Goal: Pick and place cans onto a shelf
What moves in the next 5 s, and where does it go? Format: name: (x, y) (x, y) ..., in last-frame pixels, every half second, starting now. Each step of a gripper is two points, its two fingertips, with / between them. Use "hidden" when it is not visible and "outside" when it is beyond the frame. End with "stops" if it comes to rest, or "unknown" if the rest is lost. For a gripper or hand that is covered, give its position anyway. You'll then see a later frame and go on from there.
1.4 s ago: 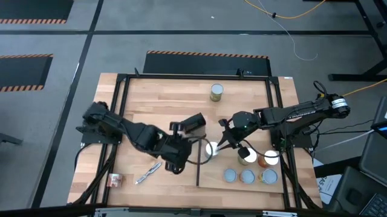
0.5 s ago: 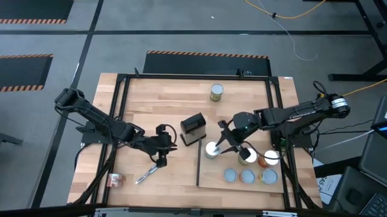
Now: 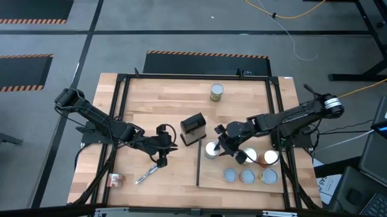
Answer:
robot's left gripper: (178, 147)/(178, 149) (178, 147)/(178, 149) (178, 147)/(178, 149) (178, 147)/(178, 149) (178, 147)/(178, 149) (178, 147)/(178, 149) (179, 147)/(179, 149) (173, 139)/(172, 141) (167, 133)/(167, 135) stops
robot's right gripper: (219, 156)/(215, 150) (218, 155)/(216, 151) (217, 155)/(217, 155) (216, 155)/(216, 155) (217, 158)/(216, 156) (217, 158)/(215, 155) (215, 126)/(215, 122) (214, 97)/(214, 93) (211, 94)/(212, 91) stops

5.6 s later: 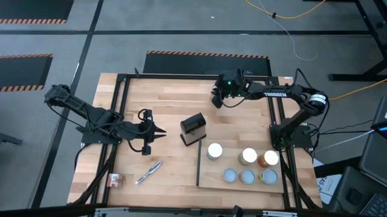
green-yellow can: (216, 92) (216, 92) (216, 92) (216, 92) (218, 95) (224, 106) (226, 124) (228, 143) (228, 151) stops
robot's right gripper: (211, 92)/(213, 90) (212, 94)/(213, 91) (212, 94)/(213, 92) (213, 93)/(213, 93) (216, 92)/(216, 92) (226, 107)/(226, 107) (231, 133)/(231, 133) (231, 146)/(231, 146) (229, 158)/(229, 158) stops

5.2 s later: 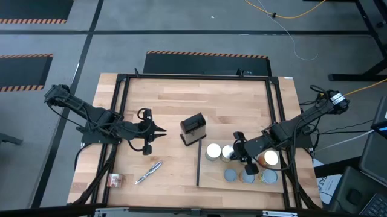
robot's left gripper: (167, 132)/(167, 134) (167, 135)/(167, 137) (145, 161)/(146, 162) (125, 166)/(128, 168) (121, 162)/(124, 166) (120, 167)/(123, 171) (117, 172)/(119, 177) (116, 175)/(118, 180) (117, 178)/(118, 179) (119, 181)/(119, 181) (125, 182)/(125, 182)
robot's right gripper: (231, 160)/(230, 159) (230, 155)/(229, 154) (220, 138)/(220, 136) stops

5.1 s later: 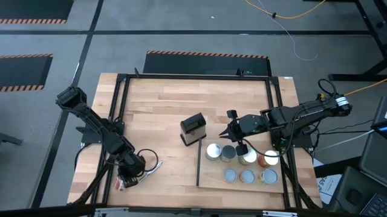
red and white can: (122, 184) (134, 184) (160, 174) (177, 170) (185, 165) (213, 168) (217, 175) (214, 177) stops
robot's left gripper: (127, 182)/(127, 182) (135, 184)/(135, 184) (160, 176)/(160, 176) (173, 173)/(173, 173) (179, 169)/(179, 169) (207, 173)/(207, 173) (215, 180)/(215, 180) (214, 181)/(214, 181) (212, 178)/(212, 178) stops
robot's right gripper: (220, 137)/(219, 135) (220, 137)/(219, 135) (220, 137)/(219, 135) (220, 137)/(219, 135) (227, 138)/(226, 137) (236, 135)/(236, 133) (237, 138)/(236, 136) stops

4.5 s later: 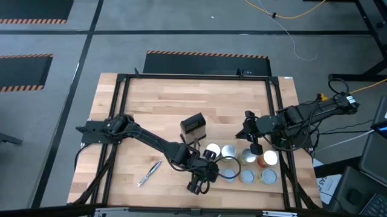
robot's left gripper: (211, 177)/(211, 178) (211, 176)/(210, 178) (215, 174)/(215, 176) (207, 148)/(207, 148) (173, 150)/(173, 150) (169, 162)/(169, 162) (172, 165)/(171, 165) stops
robot's right gripper: (236, 138)/(236, 136) (236, 138)/(236, 136) (236, 138)/(236, 136) (236, 140)/(236, 139) (226, 147)/(226, 145) (215, 170)/(215, 168) (214, 173)/(209, 165) (210, 182)/(208, 173) (215, 187)/(218, 180) (215, 181)/(218, 175) (214, 180)/(218, 174)

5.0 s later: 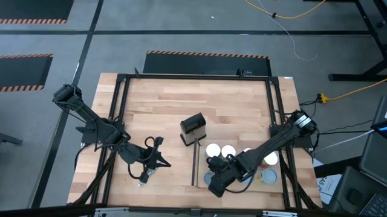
robot's left gripper: (171, 166)/(171, 167) (169, 163)/(169, 163) (158, 145)/(158, 145) (155, 144)/(155, 144) stops
robot's right gripper: (214, 180)/(218, 174) (215, 179)/(217, 176) (215, 176)/(215, 176) (214, 173)/(214, 173) (213, 174)/(213, 174) (211, 172)/(211, 171) (211, 170)/(211, 169) (212, 169)/(212, 169) (212, 170)/(212, 168) (212, 172)/(212, 170) (216, 163)/(217, 161)

